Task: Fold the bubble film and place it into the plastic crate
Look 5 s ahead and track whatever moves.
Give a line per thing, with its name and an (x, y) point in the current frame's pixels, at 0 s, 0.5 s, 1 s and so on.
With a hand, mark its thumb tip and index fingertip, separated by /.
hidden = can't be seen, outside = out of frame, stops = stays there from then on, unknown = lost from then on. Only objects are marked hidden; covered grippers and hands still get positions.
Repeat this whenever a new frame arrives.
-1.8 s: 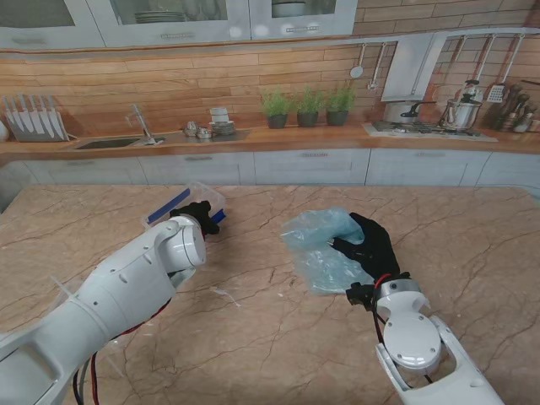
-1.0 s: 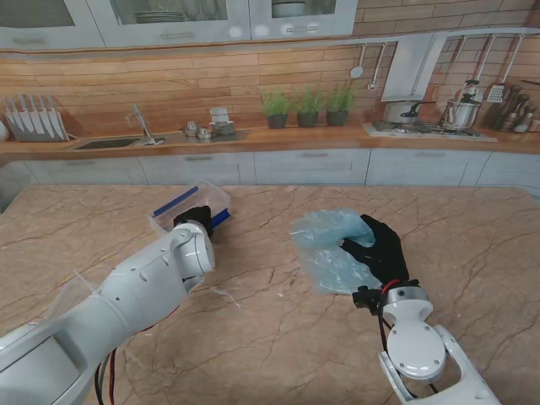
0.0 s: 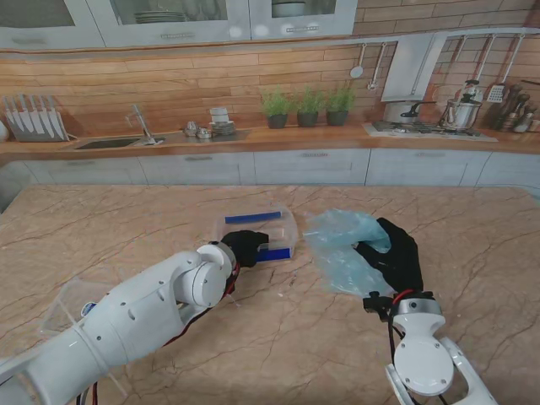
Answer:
blue bubble film: (349, 251) (348, 251) (347, 251) (347, 251) (347, 251) (347, 251) (346, 251) (337, 246) (315, 234) (293, 232) (279, 229)
clear plastic crate with blue clips: (256, 236) (265, 242) (272, 246) (273, 250) stops
left robot hand: (262, 252)/(267, 242) (269, 260)/(277, 248) (275, 266)/(284, 255) (275, 273)/(284, 262) (274, 277)/(281, 265) (277, 277)/(279, 263) (281, 274)/(275, 260) (262, 247)/(253, 233) (239, 235)/(227, 219) (226, 230)/(214, 214) (219, 227)/(206, 211)
right robot hand: (355, 246)/(377, 219) (353, 246)/(376, 219) (352, 246)/(375, 219) (352, 246)/(375, 219) (352, 245)/(375, 219) (352, 245)/(375, 219) (351, 244)/(374, 218) (340, 239)/(357, 211) (317, 225)/(327, 194) (292, 220)/(293, 192) (276, 217)/(271, 193)

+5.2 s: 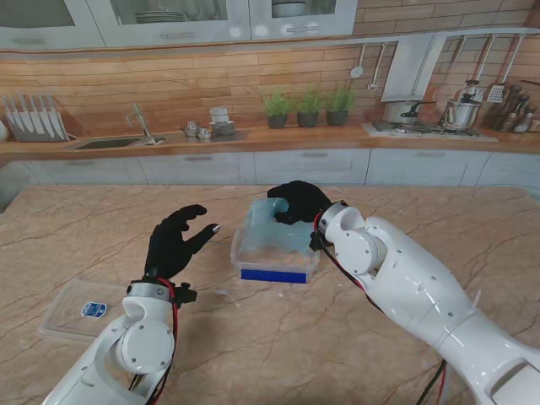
blue bubble film: (278, 229) (275, 234) (273, 244) (275, 247) (278, 249) (280, 251) (282, 252) stops
left robot hand: (219, 227)/(206, 211) (220, 226)/(207, 210) (224, 226)/(211, 210) (239, 231)/(229, 217) (256, 235)/(251, 223) (273, 240)/(272, 230) (285, 242)/(280, 230) (290, 251)/(285, 236) (290, 251)/(285, 237) (288, 250)/(286, 239) (287, 247)/(284, 238)
right robot hand: (275, 217)/(268, 194) (272, 225)/(263, 203) (271, 240)/(258, 217) (273, 245)/(261, 222) (275, 251)/(263, 227) (277, 256)/(265, 233) (278, 258)/(267, 235) (281, 251)/(267, 233) (284, 248)/(270, 231) (289, 241)/(286, 229) (294, 239)/(293, 234)

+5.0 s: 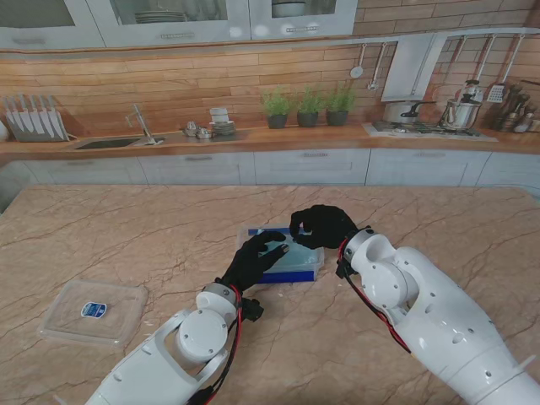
left robot hand: (287, 247)/(284, 238) (285, 240)/(283, 233) (286, 235)/(283, 230) (283, 230)/(281, 224) (275, 233)/(278, 229) (262, 248)/(272, 244) (266, 264)/(277, 255) (270, 266)/(280, 261) (273, 268)/(282, 266) (274, 267)/(282, 265) (273, 261)/(280, 259)
right robot hand: (294, 239)/(293, 234) (291, 253)/(288, 246) (287, 262)/(282, 253) (284, 262)/(279, 252) (283, 262)/(278, 251) (283, 262)/(278, 252) (283, 262)/(278, 253) (283, 261)/(279, 252) (283, 254)/(282, 245) (281, 245)/(281, 237) (282, 242)/(282, 234)

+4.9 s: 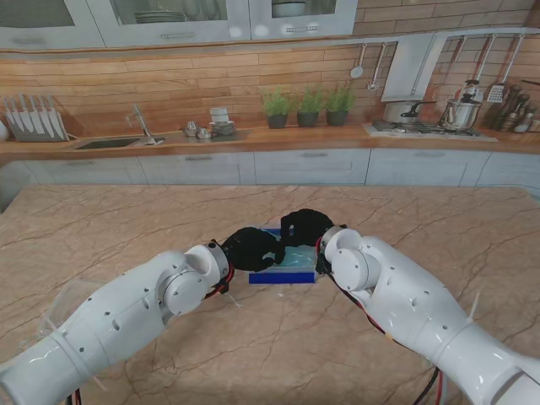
clear plastic lid with blue label: (94, 311) (94, 311) (94, 311) (94, 311) (94, 311) (94, 311) (94, 311) (102, 310) (137, 316) (167, 329) (197, 342)
left robot hand: (273, 262)/(280, 260) (273, 258)/(278, 255) (214, 256)/(210, 236) (143, 272)/(120, 255) (113, 288)/(84, 275) (87, 303)/(52, 292) (88, 312)/(53, 304) (95, 308)/(65, 300) (130, 315)/(104, 299) (154, 325)/(133, 304) (175, 336)/(159, 311)
right robot hand: (283, 244)/(283, 236) (279, 232)/(282, 225) (289, 234)/(292, 221) (305, 279)/(311, 270) (308, 281)/(314, 272) (310, 283)/(316, 274) (310, 282)/(316, 274) (310, 282)/(316, 274) (312, 281)/(319, 273) (314, 280)/(321, 272) (316, 280)/(323, 272)

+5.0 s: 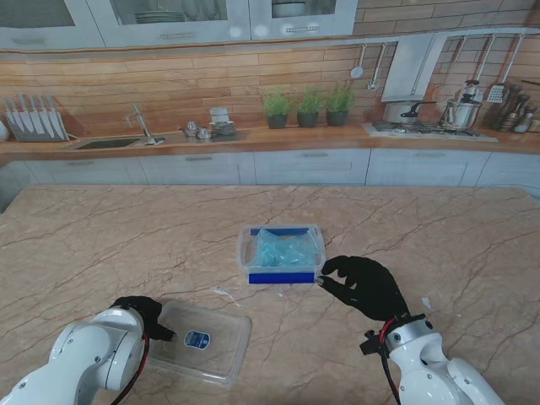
clear plastic lid with blue label: (197, 342) (220, 349) (234, 354) (239, 354) (245, 354) (247, 348) (264, 333) (277, 328) (284, 326) stops
left robot hand: (175, 336)/(159, 311) (197, 342)/(181, 318) (210, 339)/(191, 319) (213, 334)/(194, 320) (215, 328)/(197, 321) (220, 323)/(202, 318) (240, 315)/(221, 308) (252, 313)/(233, 307) (257, 315)/(237, 309) (255, 311)/(235, 306) (248, 304)/(229, 303)
right robot hand: (316, 280)/(323, 272) (315, 284)/(321, 278) (284, 311)/(294, 307) (282, 332)/(296, 329) (280, 354)/(297, 353) (282, 343)/(300, 344) (286, 323)/(310, 321) (297, 313)/(321, 312) (301, 306)/(325, 306) (304, 299)/(325, 304) (309, 298)/(329, 307)

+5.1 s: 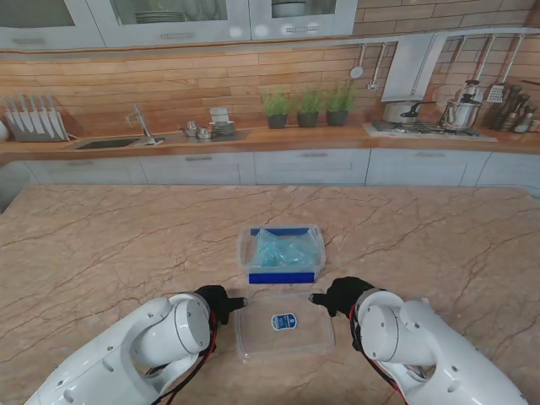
clear plastic lid with blue label: (284, 324) (285, 324) (286, 324) (284, 325) (280, 326) (275, 327) (270, 325) (269, 321) (269, 312) (272, 291) (275, 262)
left robot hand: (246, 302)/(228, 302) (252, 301)/(233, 304) (258, 301)/(238, 306) (257, 302)/(236, 306) (253, 303)/(232, 306) (248, 302)/(227, 306) (242, 298)/(222, 303) (241, 292)/(219, 297) (240, 284)/(219, 290) (242, 260)/(221, 269) (245, 231)/(224, 240)
right robot hand: (310, 298)/(330, 308) (314, 305)/(335, 313) (310, 305)/(333, 311) (304, 304)/(329, 309) (300, 304)/(325, 311) (296, 305)/(322, 312) (293, 304)/(319, 314) (293, 300)/(318, 311) (294, 292)/(319, 304) (297, 271)/(322, 283) (300, 241)/(324, 255)

